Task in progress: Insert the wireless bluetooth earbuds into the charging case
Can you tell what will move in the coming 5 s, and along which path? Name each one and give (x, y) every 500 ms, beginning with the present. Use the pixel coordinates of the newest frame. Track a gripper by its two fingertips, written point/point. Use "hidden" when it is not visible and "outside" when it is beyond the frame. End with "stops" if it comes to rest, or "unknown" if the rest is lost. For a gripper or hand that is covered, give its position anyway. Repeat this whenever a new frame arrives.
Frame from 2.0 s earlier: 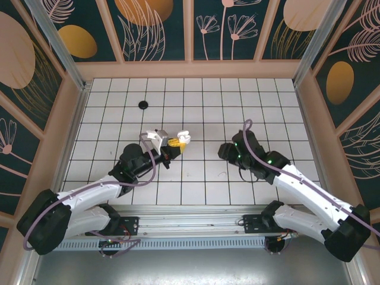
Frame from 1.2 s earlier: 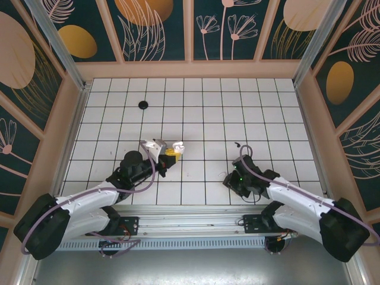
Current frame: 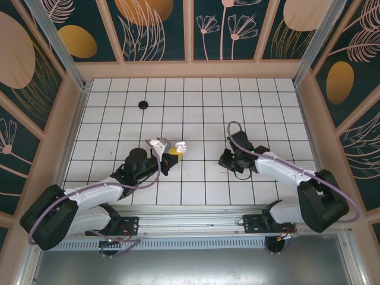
robot's right gripper: (222, 163)/(224, 164) (229, 166)/(231, 166) (228, 173)/(229, 173) (227, 178)/(227, 178) (224, 177)/(225, 177) (224, 169)/(227, 171) (222, 170)/(228, 174) (221, 173)/(226, 177) (222, 175)/(226, 177) (221, 173)/(223, 174) (217, 166)/(221, 167)

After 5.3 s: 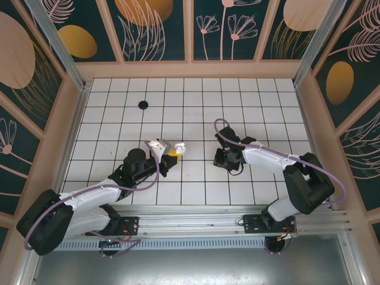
white charging case: (180, 148) (181, 149) (181, 150) (181, 150) (181, 150) (182, 149) (187, 145) (193, 133) (193, 128) (192, 126) (192, 124)
white earbud: hidden hidden hidden hidden (221, 165) (223, 164) hidden hidden (198, 124) (197, 124) (195, 125)
robot's left gripper: (178, 153)/(179, 154) (179, 154)/(180, 154) (179, 154)/(180, 155) (179, 154)/(180, 155) (179, 155)/(180, 155) (180, 155)/(180, 155) (185, 150)/(185, 151) (192, 136)/(192, 136) (192, 134)/(192, 134) (192, 132)/(192, 132) (191, 131)/(192, 131)
robot's right gripper: (218, 164)/(223, 166) (222, 163)/(228, 165) (220, 161)/(225, 164) (219, 163)/(224, 166) (219, 162)/(223, 164) (221, 160)/(224, 161) (221, 142)/(223, 143) (208, 123)/(210, 124) (201, 118)/(202, 119) (198, 122)/(199, 123) (199, 121)/(200, 122)

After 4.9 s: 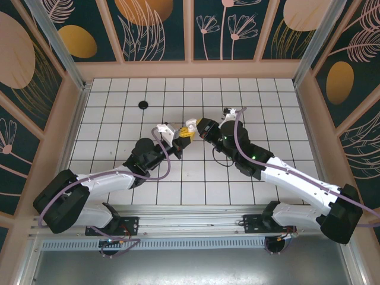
white charging case: (192, 125) (191, 124) (191, 124) (191, 125) (191, 125) (191, 126) (190, 125) (191, 125) (197, 130) (205, 136) (210, 138)
white earbud: (195, 125) (194, 125) (193, 124) (192, 125) (192, 126) (192, 126) (191, 126) (192, 127) (199, 131) (207, 138) (212, 140)
robot's left gripper: (191, 131)/(192, 131) (191, 131)/(191, 131) (191, 131)/(191, 131) (191, 131)/(191, 131) (190, 131)/(191, 131) (190, 131)/(191, 132) (190, 133)/(191, 133) (189, 130)/(190, 131) (194, 135)/(194, 136) (204, 142)/(205, 143) (207, 143)/(207, 143)
robot's right gripper: (199, 121)/(200, 122) (197, 121)/(198, 122) (196, 118)/(198, 119) (195, 119)/(196, 120) (197, 122)/(198, 123) (195, 123)/(197, 124) (194, 124)/(199, 127) (201, 123)/(210, 127) (216, 113)/(225, 116) (210, 122)/(216, 125) (209, 128)/(210, 129)

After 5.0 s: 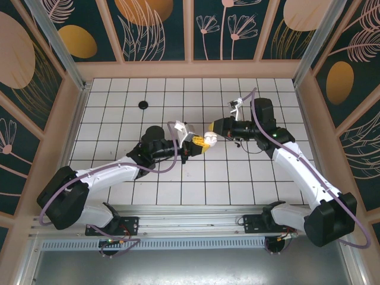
white charging case: (210, 138) (208, 137) (207, 135) (205, 134) (199, 121) (189, 118) (179, 129) (174, 132) stops
robot's left gripper: (207, 143)/(207, 143) (204, 137)/(204, 138) (203, 137)/(204, 137) (202, 137)/(202, 138) (202, 130)/(202, 130) (174, 115)/(174, 116) (177, 132)/(177, 132) (173, 135)/(175, 134) (163, 125)/(172, 125) (134, 95)/(148, 91) (135, 102)/(147, 97)
robot's right gripper: (209, 128)/(211, 129) (210, 132)/(211, 132) (213, 131)/(214, 131) (209, 130)/(210, 130) (212, 135)/(212, 135) (231, 132)/(232, 132) (228, 136)/(229, 136) (226, 138)/(227, 139) (224, 126)/(227, 127) stops

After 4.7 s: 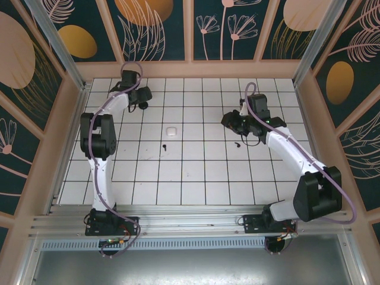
round black charging case: (143, 105) (143, 105) (143, 107) (150, 114) (170, 122) (190, 130) (200, 131) (202, 131) stops
robot's left gripper: (134, 100)/(147, 95) (135, 103)/(146, 98) (137, 105)/(144, 103) (143, 114)/(150, 112) (165, 116)/(172, 117) (187, 125)/(192, 129) (200, 125)/(203, 131) (200, 128)/(203, 133) (202, 128)/(205, 133) (202, 130)/(205, 135) (201, 132)/(204, 137)
robot's right gripper: (223, 122)/(226, 124) (223, 124)/(226, 126) (224, 123)/(227, 126) (224, 126)/(228, 129) (223, 132)/(227, 135) (215, 130)/(220, 135) (206, 123)/(212, 127) (201, 128)/(206, 132) (205, 124)/(210, 128) (199, 130)/(203, 133) (199, 134)/(200, 135)

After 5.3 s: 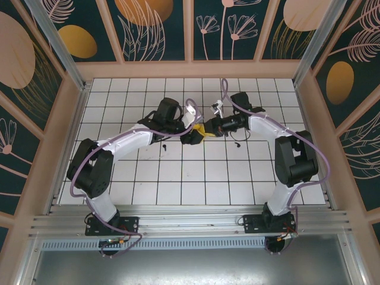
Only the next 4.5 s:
round black charging case: (203, 134) (205, 128) (204, 115) (196, 116) (196, 117) (195, 119) (193, 121) (189, 124) (172, 127) (155, 131)
robot's left gripper: (201, 128)/(205, 136) (188, 104)/(196, 111) (186, 112)/(190, 118) (191, 113)/(193, 119) (195, 119)/(196, 123) (195, 120)/(196, 122) (194, 121)/(194, 123) (190, 126)/(191, 128) (177, 127)/(178, 128) (153, 136)/(154, 138)
robot's right gripper: (200, 132)/(201, 133) (208, 124)/(209, 124) (208, 112)/(209, 112) (201, 113)/(202, 113) (200, 114)/(201, 114) (200, 114)/(201, 113) (199, 114)/(201, 113) (197, 115)/(201, 115) (205, 110)/(210, 111) (173, 136)/(180, 137)

